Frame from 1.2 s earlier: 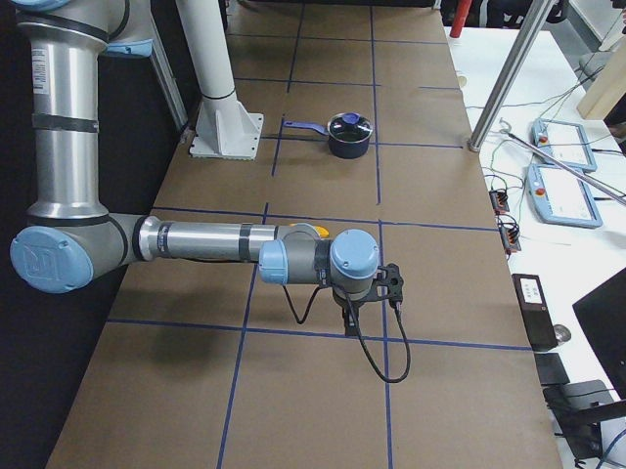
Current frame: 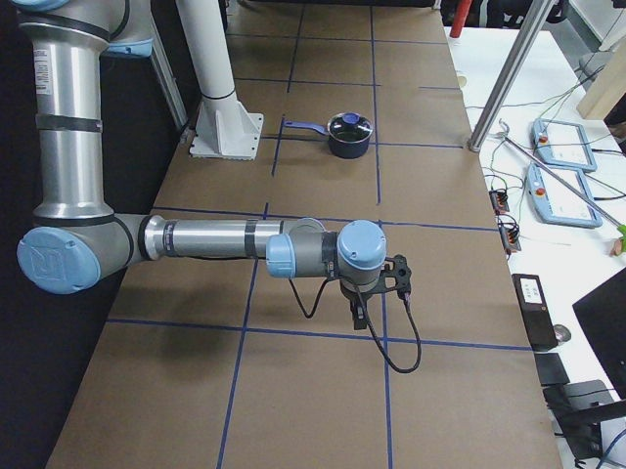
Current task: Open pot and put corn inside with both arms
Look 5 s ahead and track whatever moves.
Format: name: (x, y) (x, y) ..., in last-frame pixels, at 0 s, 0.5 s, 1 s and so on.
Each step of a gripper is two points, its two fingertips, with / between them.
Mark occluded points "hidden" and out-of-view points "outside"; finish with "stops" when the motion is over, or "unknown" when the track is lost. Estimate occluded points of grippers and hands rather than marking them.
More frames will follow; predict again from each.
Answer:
robot's left gripper: outside outside outside outside outside (340, 16)/(337, 28) (333, 59)/(332, 71) (338, 90)/(338, 103) (345, 106)/(346, 119) (346, 109)/(347, 122) (348, 112)/(349, 126)

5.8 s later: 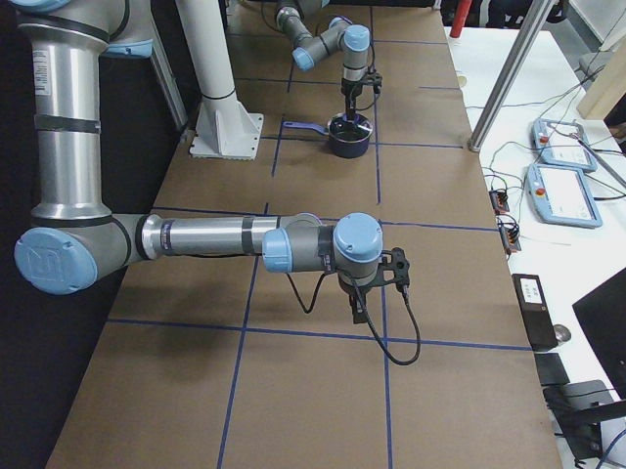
glass lid with blue knob: (349, 126) (349, 116) (348, 107) (346, 93) (344, 90) (343, 94) (343, 99) stops
robot's left gripper: (346, 118)/(347, 127) (345, 113)/(346, 123) (343, 97)/(344, 106) (341, 80)/(341, 88) (339, 80)/(338, 88) (340, 87)/(339, 95) (340, 90)/(339, 98) (341, 95)/(340, 103) (340, 95)/(339, 103) (340, 91)/(338, 101) (340, 74)/(340, 84)
robot's right gripper: (353, 279)/(358, 314) (354, 278)/(358, 313) (356, 276)/(361, 311) (368, 262)/(375, 296) (370, 235)/(372, 266) (365, 214)/(363, 242) (354, 209)/(350, 236) (342, 206)/(338, 232) (337, 207)/(333, 233) (336, 207)/(332, 233) (330, 209)/(326, 233)

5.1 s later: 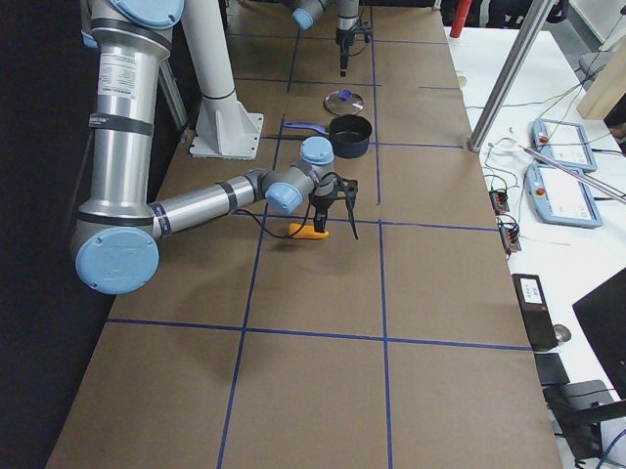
yellow corn cob: (308, 232) (308, 232) (308, 232) (312, 221) (321, 200) (331, 169) (345, 121) (347, 128) (348, 135) stops
robot's left gripper: (340, 68)/(340, 78) (340, 52)/(340, 63) (340, 48)/(341, 58) (338, 39)/(338, 49) (342, 21)/(341, 31) outside/(343, 11) outside outside outside outside outside
robot's right gripper: (327, 209)/(323, 232) (312, 210)/(309, 231) (306, 218)/(302, 239) (305, 224)/(302, 239) (309, 212)/(307, 221) (329, 161)/(328, 169) (341, 116)/(340, 123) (345, 117)/(344, 123) (347, 117)/(346, 125) (348, 110)/(345, 125) (355, 106)/(353, 123)

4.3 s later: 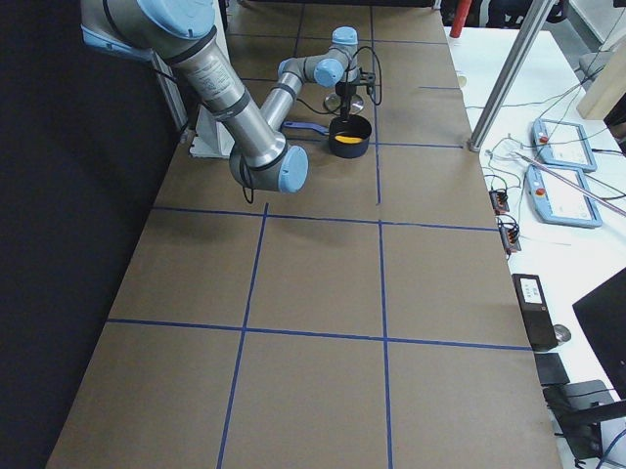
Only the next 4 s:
robot's right gripper: (348, 112)/(345, 126) (350, 107)/(348, 122) (366, 117)/(365, 134) (382, 159)/(387, 180) (373, 228)/(381, 255) (355, 274)/(362, 305) (350, 290)/(353, 324) (349, 295)/(350, 331) (349, 297)/(350, 333)

